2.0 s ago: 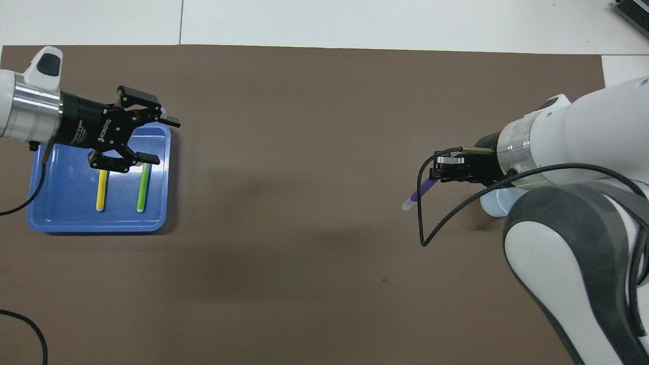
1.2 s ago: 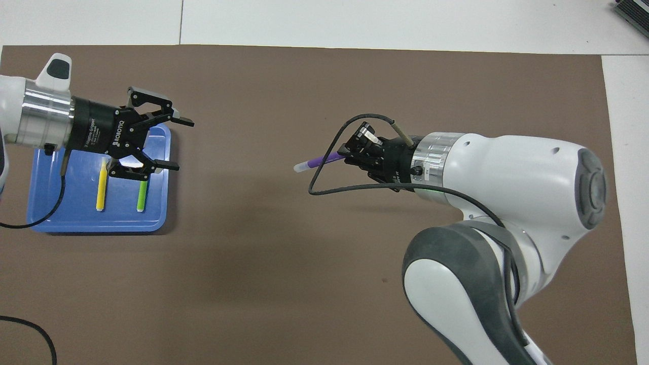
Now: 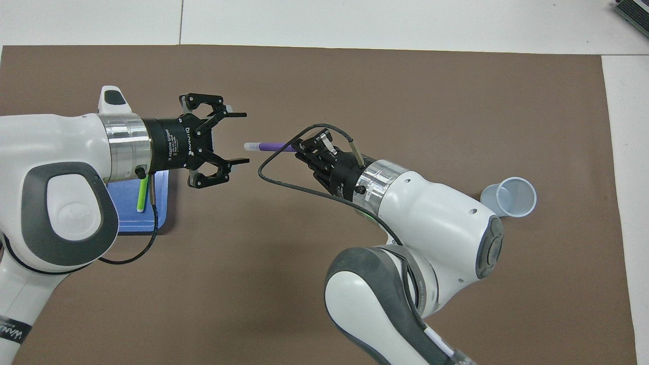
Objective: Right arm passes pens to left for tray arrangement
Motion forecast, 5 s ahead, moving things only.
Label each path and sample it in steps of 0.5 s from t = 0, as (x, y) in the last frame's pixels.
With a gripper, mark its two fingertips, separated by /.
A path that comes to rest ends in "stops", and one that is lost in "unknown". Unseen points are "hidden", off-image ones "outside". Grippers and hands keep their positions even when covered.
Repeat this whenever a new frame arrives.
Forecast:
purple pen: (276, 147) (276, 146) (276, 146) (276, 146) (276, 146) (277, 150) (278, 152) (279, 155) (276, 162) (235, 172) (174, 190)
robot's left gripper: (241, 115)/(245, 156) (265, 131)/(274, 169) (271, 131)/(282, 169) (272, 131)/(283, 169) (278, 134)/(289, 166) (280, 137)/(286, 156) (282, 142)/(284, 151) (285, 146)/(288, 155) (281, 153)/(282, 162) (243, 164)/(240, 172) (183, 186)/(178, 192)
robot's right gripper: (300, 152)/(297, 145) (301, 151)/(298, 143) (301, 151)/(298, 143) (301, 151)/(298, 143) (301, 151)/(298, 143) (301, 152)/(298, 144) (303, 152)/(300, 144) (305, 156)/(298, 138) (319, 168)/(302, 132) (360, 167)/(331, 143) (397, 187)/(358, 179)

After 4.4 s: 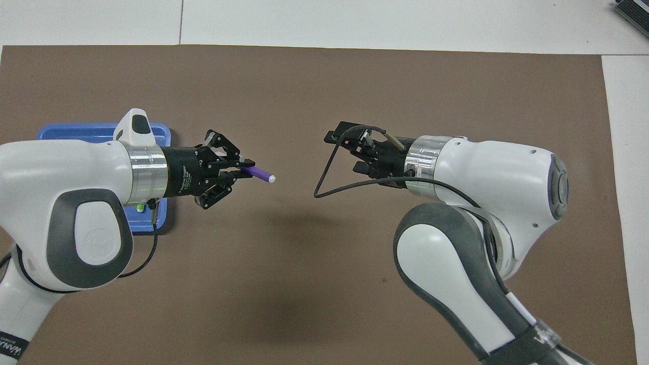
purple pen: (246, 169) (185, 186) (129, 200) (88, 205) (71, 203) (69, 197) (70, 193) (73, 190) stops
robot's left gripper: (250, 162)/(248, 170) (196, 183)/(191, 189) (133, 200)/(126, 202) (87, 208)/(80, 209) (74, 205)/(66, 205) (71, 198)/(63, 198) (73, 194)/(66, 194) (76, 192)/(69, 192) (78, 189)/(66, 190) (82, 183)/(46, 185) (70, 169)/(32, 171)
robot's right gripper: (355, 166)/(329, 139) (388, 183)/(351, 173) (432, 214)/(388, 213) (490, 232)/(441, 241) (540, 224)/(488, 231) (563, 176)/(512, 185) (572, 173)/(521, 182) (571, 177)/(518, 184) (570, 178)/(516, 183) (567, 174)/(513, 178) (562, 171)/(508, 173)

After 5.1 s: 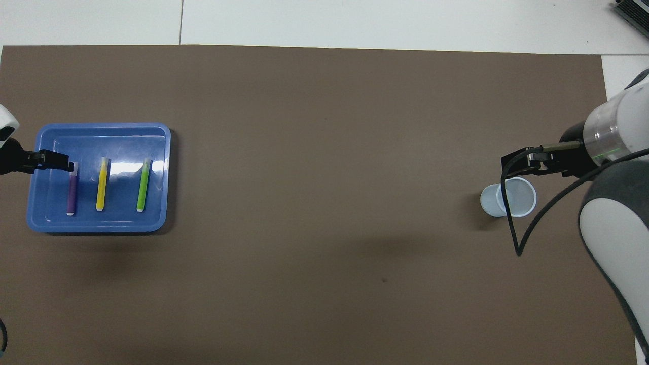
robot's left gripper: (67, 165)/(29, 168) (68, 138)/(28, 143) (86, 122)/(44, 130) (97, 120)/(51, 126) (87, 127)/(37, 132) (83, 138)/(32, 143) (88, 141)/(36, 145) (91, 142)/(38, 145) (86, 142)/(33, 146) (74, 135)/(19, 138) (72, 138)/(15, 141)
robot's right gripper: (562, 171)/(508, 173) (568, 170)/(514, 171) (619, 160)/(565, 153) (625, 160)/(571, 151) (587, 157)/(533, 153) (590, 157)/(537, 153) (597, 160)/(544, 155) (595, 159)/(542, 155) (612, 150)/(557, 149) (608, 148)/(553, 148) (606, 148)/(551, 148)

